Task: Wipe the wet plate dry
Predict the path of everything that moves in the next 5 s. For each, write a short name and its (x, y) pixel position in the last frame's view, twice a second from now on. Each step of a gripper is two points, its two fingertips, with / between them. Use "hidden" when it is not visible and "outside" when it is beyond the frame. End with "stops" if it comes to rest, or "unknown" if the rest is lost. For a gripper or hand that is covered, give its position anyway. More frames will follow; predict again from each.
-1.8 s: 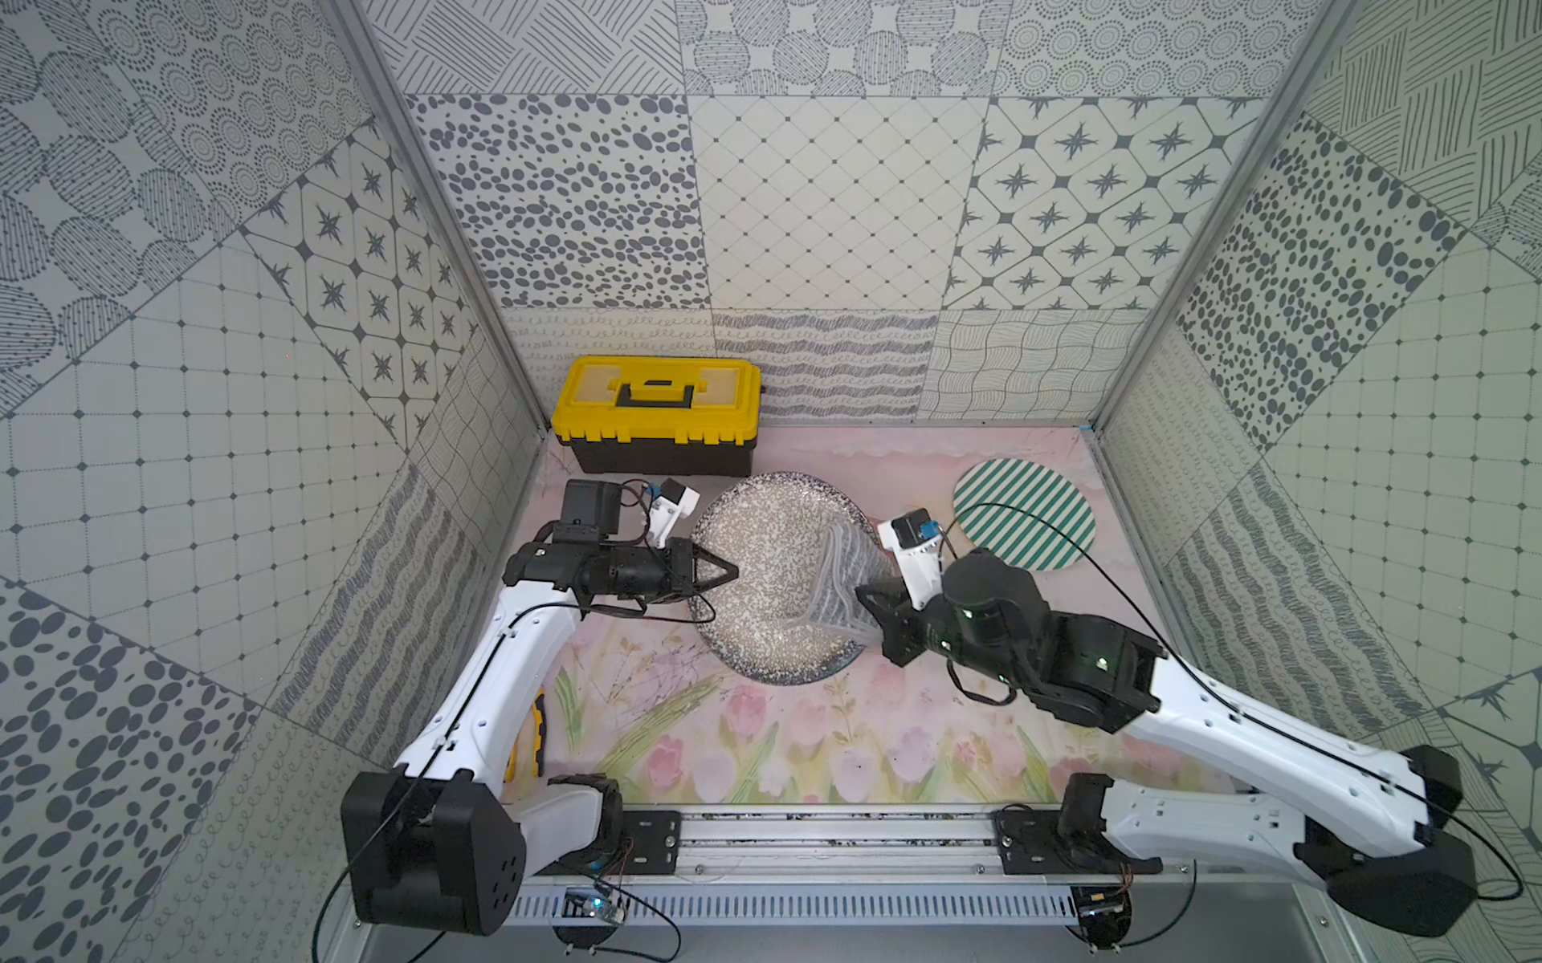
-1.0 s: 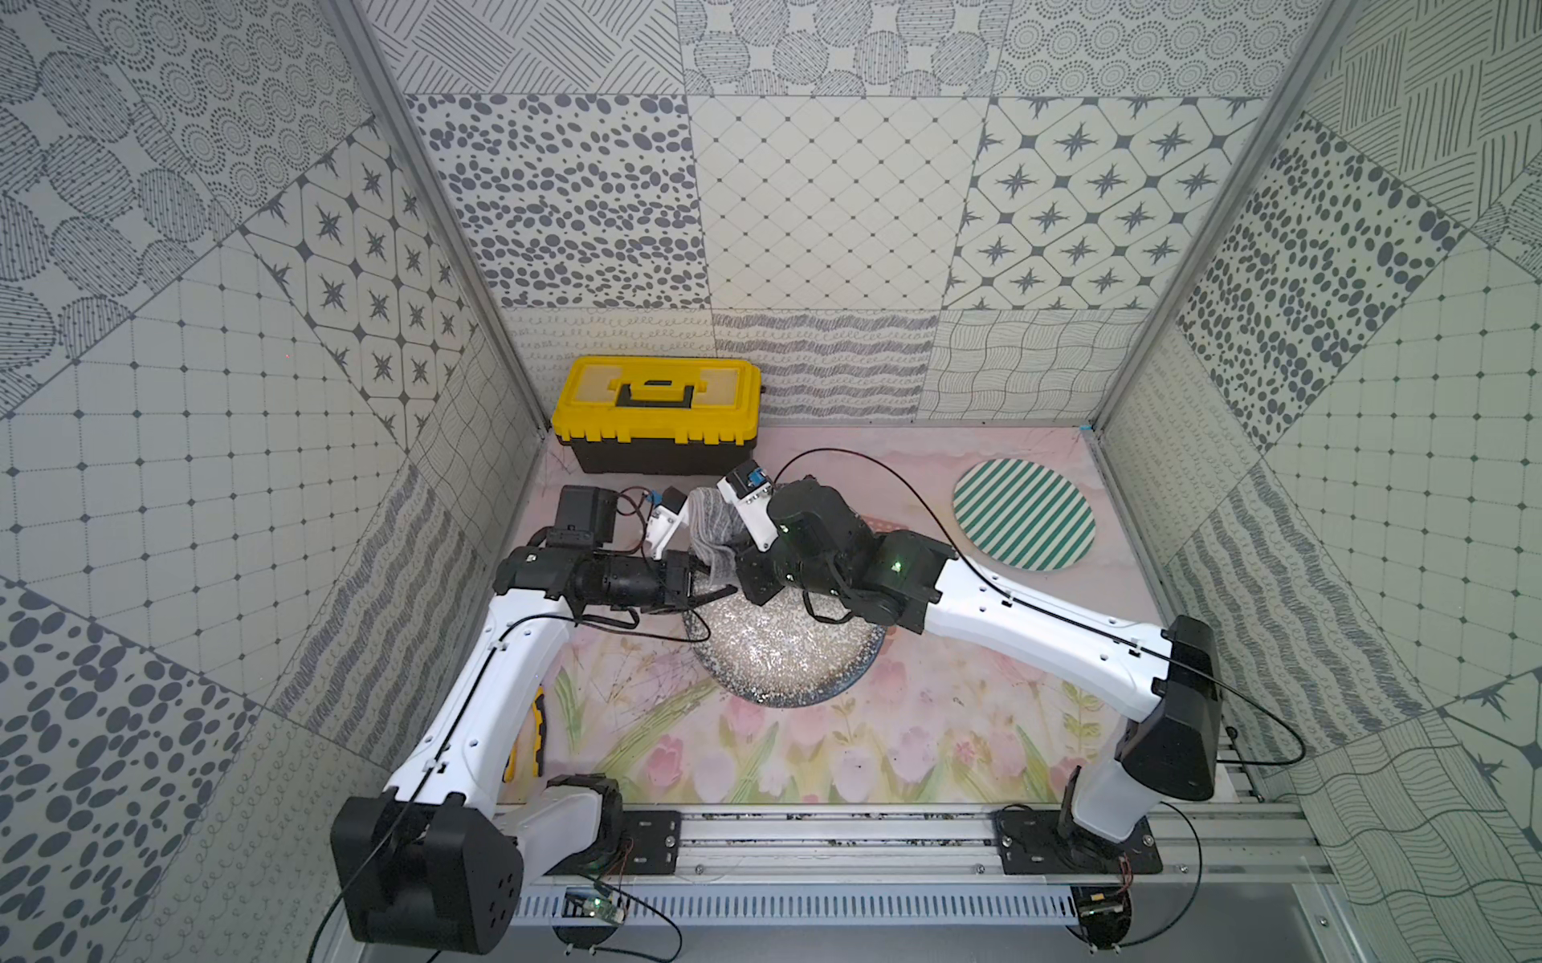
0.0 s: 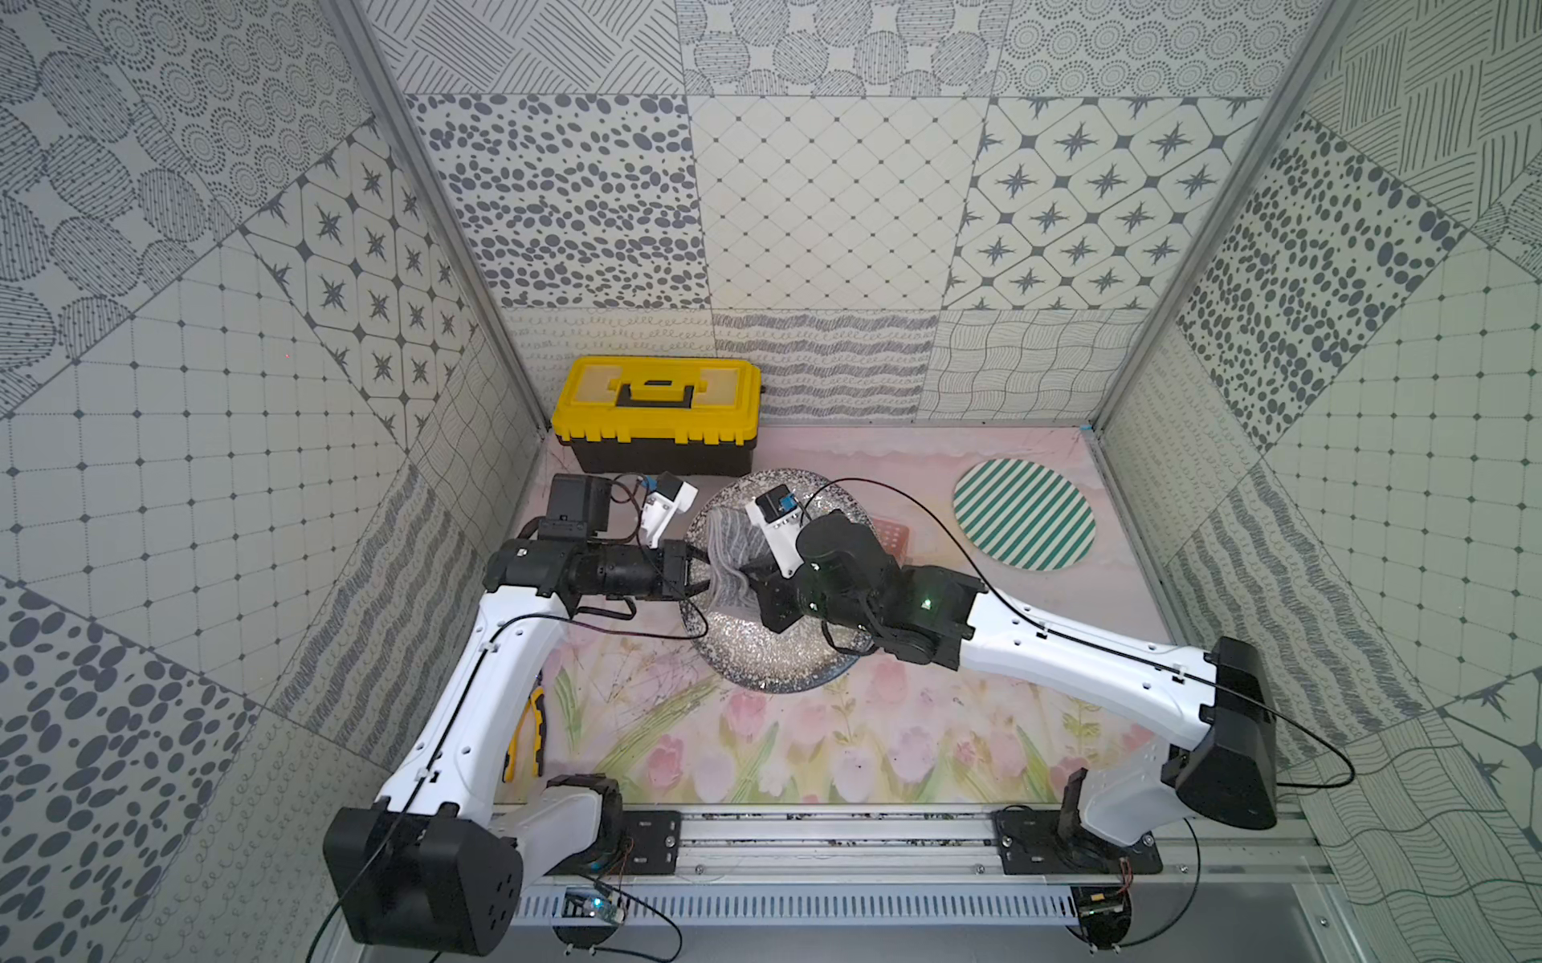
speckled grey plate: (785, 578) (783, 571) (783, 566) (785, 556) (783, 549) (790, 585) (795, 616) (798, 619) (798, 626) stops
grey striped cloth: (740, 563) (848, 549) (723, 614) (742, 612) (863, 575) (836, 493) (791, 429) (740, 472) (736, 487) (759, 496) (800, 497)
left gripper: (735, 568)/(730, 575) (735, 561)/(730, 568) (735, 559)/(730, 566) (737, 549)/(732, 556) (735, 544)/(730, 551) (743, 573)/(738, 581) (752, 597)/(747, 604) stops
right gripper: (740, 568)/(742, 578) (860, 556)/(860, 566) (723, 616)/(725, 626) (744, 619)/(747, 628) (870, 580)/(872, 590) (844, 496)/(847, 506) (798, 429)/(800, 438) (752, 472)/(757, 484) (757, 489)/(762, 499) (781, 502)/(785, 511) (818, 506)/(823, 515)

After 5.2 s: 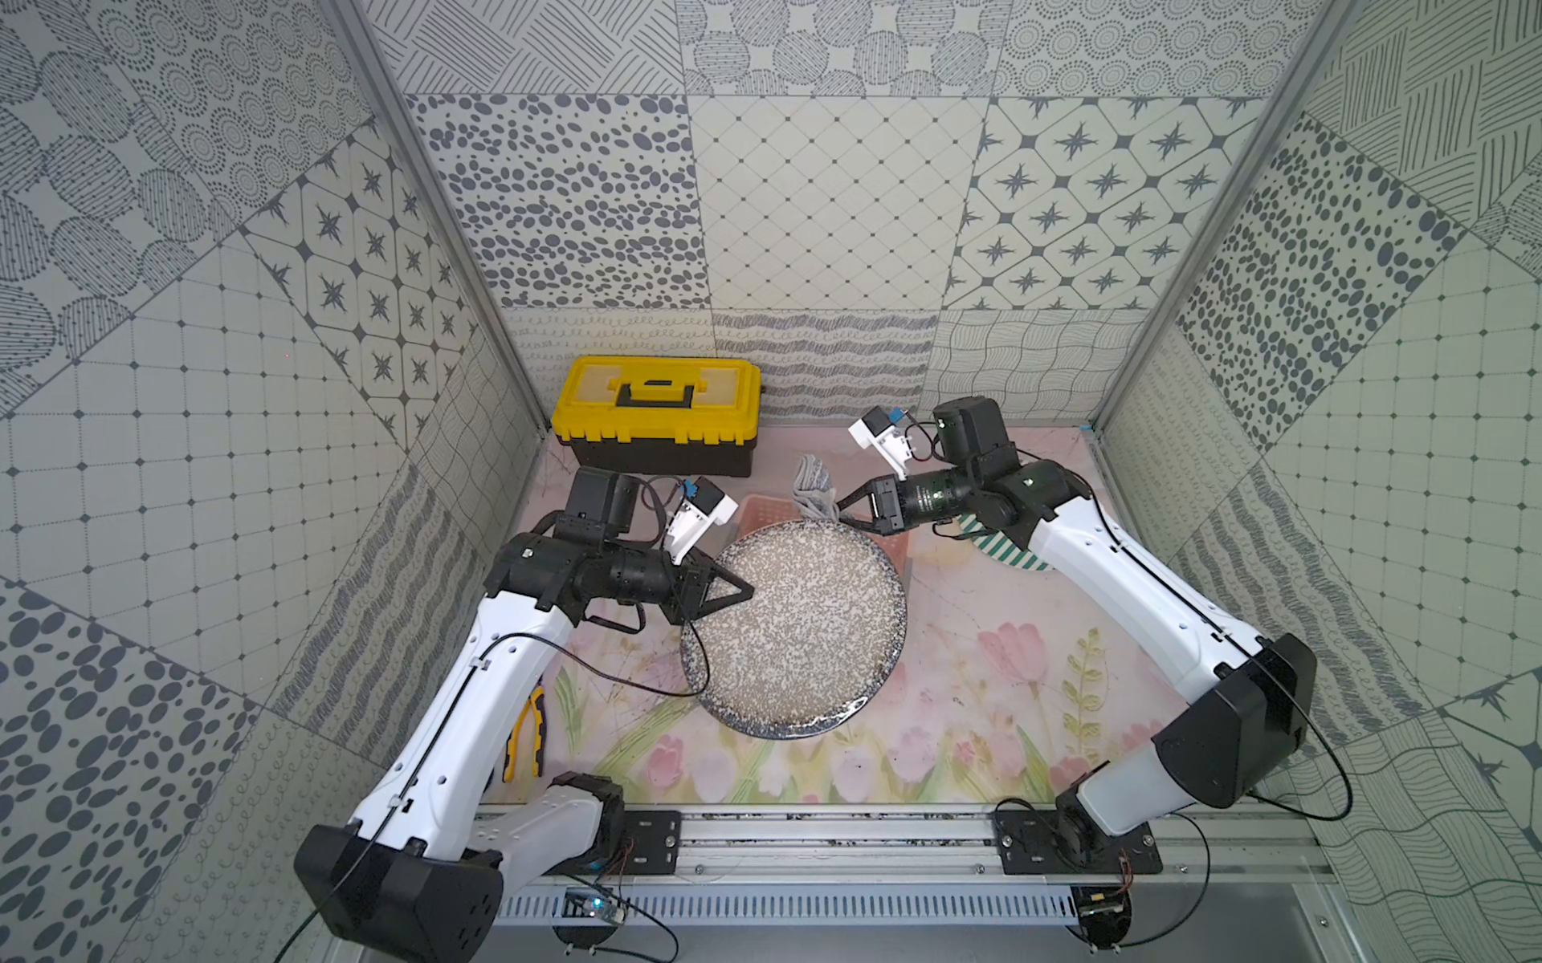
speckled grey plate: (793, 628) (788, 600) (784, 571) (780, 551) (776, 531) (773, 521) (773, 522) (772, 520) (771, 521) (768, 525) (763, 532)
grey striped cloth: (817, 496) hidden hidden hidden hidden (831, 632) (793, 635) (741, 627) (688, 601) (695, 559) (803, 575)
left gripper: (754, 590)/(749, 597) (743, 562)/(738, 570) (732, 535)/(727, 542) (726, 519)/(721, 526) (721, 506)/(716, 513) stops
right gripper: (834, 506)/(838, 515) (849, 515)/(852, 525) (864, 525)/(865, 535) (860, 555)/(861, 564) (851, 589)/(853, 598) (831, 618)/(833, 628) (795, 641)/(796, 651) (745, 644)/(744, 654) (695, 621)/(693, 631) (705, 576)/(704, 585) (809, 588)/(811, 598)

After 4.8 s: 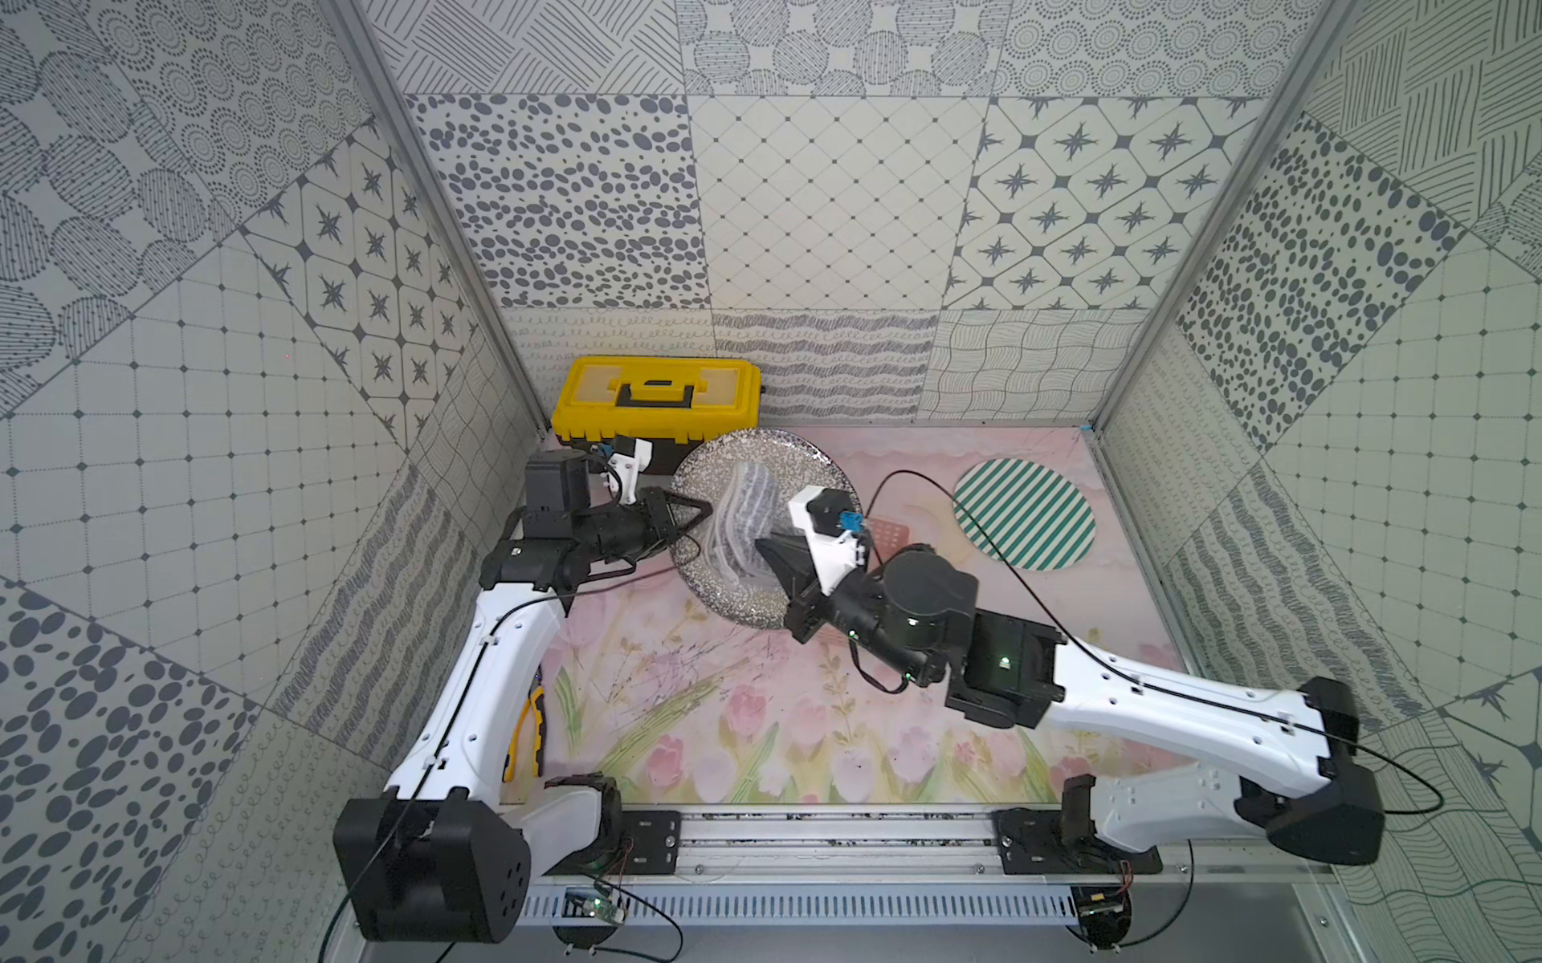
speckled grey plate: (764, 530) (761, 534) (761, 536) (766, 541) (788, 555) (800, 557) (850, 529) (953, 513) (1023, 514) stops
grey striped cloth: (747, 522) (887, 655) (877, 692) (870, 720) stops
left gripper: (713, 508)/(708, 515) (711, 510)/(706, 518) (711, 510)/(706, 518) (715, 513)/(710, 521) (733, 522)/(729, 529) (744, 521)/(739, 528) (740, 509)/(737, 518) (728, 531)/(725, 540) (719, 560)/(717, 569) stops
right gripper: (754, 539)/(757, 549) (891, 662)/(894, 672) (893, 648)/(913, 683) (893, 616)/(929, 665) (868, 573)/(887, 594) (856, 560)/(861, 567) (900, 536)/(905, 543) (988, 530)/(992, 539) (1046, 535)/(1050, 548) stops

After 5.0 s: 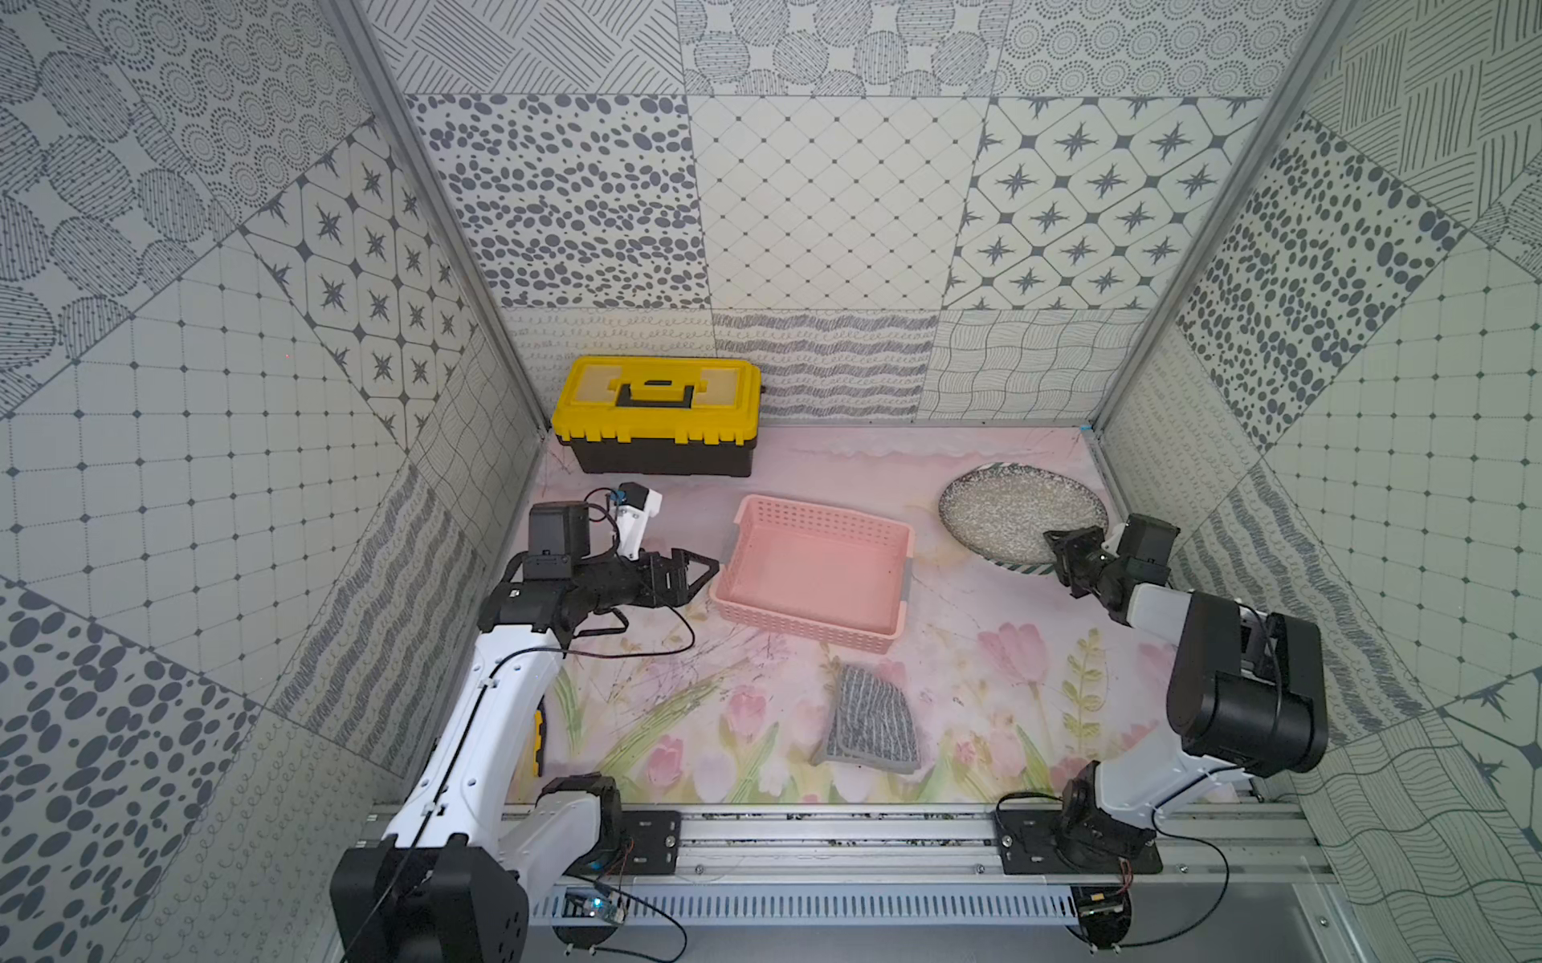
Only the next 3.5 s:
left gripper: (720, 561)/(718, 571) (720, 561)/(718, 571) (714, 562)/(711, 573) (710, 572)/(705, 586) (715, 604)/(703, 628) (710, 589)/(701, 615) (706, 575)/(700, 602) (703, 566)/(699, 595)
right gripper: (1043, 532)/(1051, 549) (1048, 544)/(1060, 571) (1051, 529)/(1056, 557) (1041, 525)/(1040, 557) (994, 556)/(989, 596) (990, 553)/(985, 592) stops

